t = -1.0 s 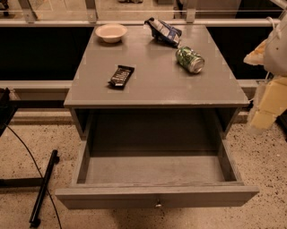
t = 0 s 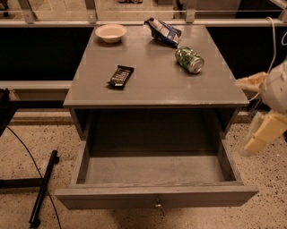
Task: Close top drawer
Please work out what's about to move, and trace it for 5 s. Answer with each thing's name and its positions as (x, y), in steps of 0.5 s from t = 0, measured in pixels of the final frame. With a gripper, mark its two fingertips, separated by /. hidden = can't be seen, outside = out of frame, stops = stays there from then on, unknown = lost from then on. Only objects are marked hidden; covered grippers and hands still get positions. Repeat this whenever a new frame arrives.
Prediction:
gray wooden drawer: (157, 161) (157, 161) (157, 161) (157, 161) (157, 161) (157, 161) (157, 161) (157, 161) (157, 155) (156, 147) (155, 139)
robot gripper with yellow fingers: (236, 83)/(243, 153) (233, 105)/(236, 173) (230, 115)/(235, 183) (227, 126)/(231, 186) (220, 161)/(221, 193) (213, 194)/(213, 202) (205, 215)/(206, 219) (197, 208)/(198, 212) (189, 198)/(189, 201) (183, 187)/(183, 190) (180, 174)/(179, 177)

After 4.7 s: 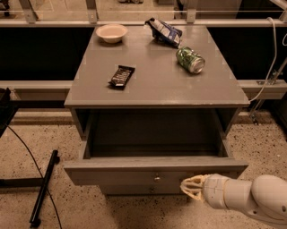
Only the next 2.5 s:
gray wooden drawer: (156, 145) (155, 137) (154, 128) (154, 123) stops
robot gripper with yellow fingers: (182, 183)/(181, 187) (179, 169)/(178, 173) (176, 156)/(176, 159) (174, 147)/(174, 150) (173, 148)/(173, 151) (173, 149)/(172, 152)

